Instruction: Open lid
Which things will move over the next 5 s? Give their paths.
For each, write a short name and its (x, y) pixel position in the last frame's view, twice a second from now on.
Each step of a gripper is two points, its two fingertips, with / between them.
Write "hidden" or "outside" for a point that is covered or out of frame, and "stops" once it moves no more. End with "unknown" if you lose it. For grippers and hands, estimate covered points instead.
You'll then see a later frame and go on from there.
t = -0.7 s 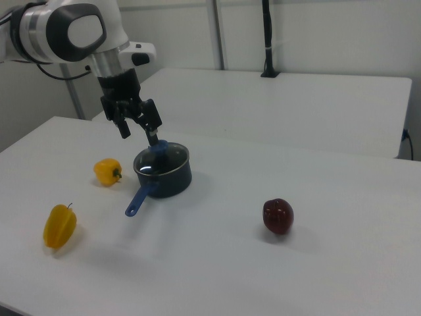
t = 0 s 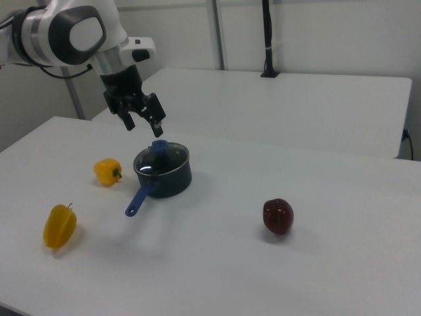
gripper: (158, 135)/(133, 129) (162, 127)/(136, 123) (169, 137)/(144, 132) (170, 144)/(146, 140) (169, 147)/(147, 143) (166, 147)/(146, 144) (166, 147)/(147, 144) (168, 148)/(148, 144) (167, 151)/(150, 148) (166, 145)/(151, 142) (174, 140)/(159, 136)

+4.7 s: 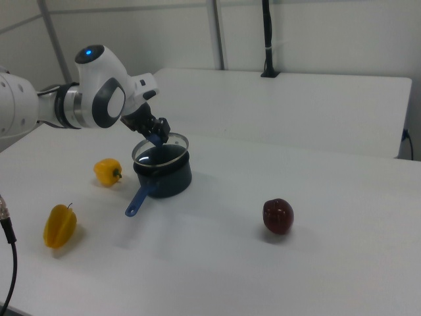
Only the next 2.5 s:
glass lid with blue knob: (160, 149) (171, 172) (181, 194) (192, 216) stops
gripper: (165, 140)/(150, 137) (187, 152)/(172, 147) (195, 202)/(180, 195) (198, 210)/(183, 203) (203, 202)/(180, 191) (185, 158)/(161, 151)

